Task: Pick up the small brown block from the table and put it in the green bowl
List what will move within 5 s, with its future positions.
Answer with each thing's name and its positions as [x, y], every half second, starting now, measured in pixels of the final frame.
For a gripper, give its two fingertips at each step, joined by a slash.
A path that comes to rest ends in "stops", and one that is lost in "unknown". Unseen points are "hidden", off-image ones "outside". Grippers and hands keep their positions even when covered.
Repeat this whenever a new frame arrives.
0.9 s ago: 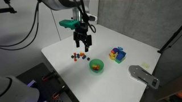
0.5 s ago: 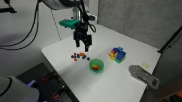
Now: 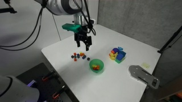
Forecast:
gripper: [87, 51]/[79, 47] [86, 52]/[79, 48] [89, 53]/[82, 50] [89, 56]/[83, 53] [90, 58]/[85, 55] [92, 59]/[86, 57] [92, 59]/[89, 57] [92, 58]/[90, 57] [93, 59]/[87, 56] [92, 60]/[88, 58] [90, 59]/[88, 59]

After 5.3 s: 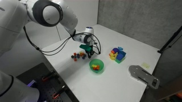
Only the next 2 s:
small dark brown block: [90, 57] [93, 60] [98, 66] [100, 68] [100, 68]
gripper: [91, 57]/[89, 56] [93, 54]/[91, 53] [99, 60]/[96, 59] [101, 60]/[94, 57] [99, 52]/[92, 49]

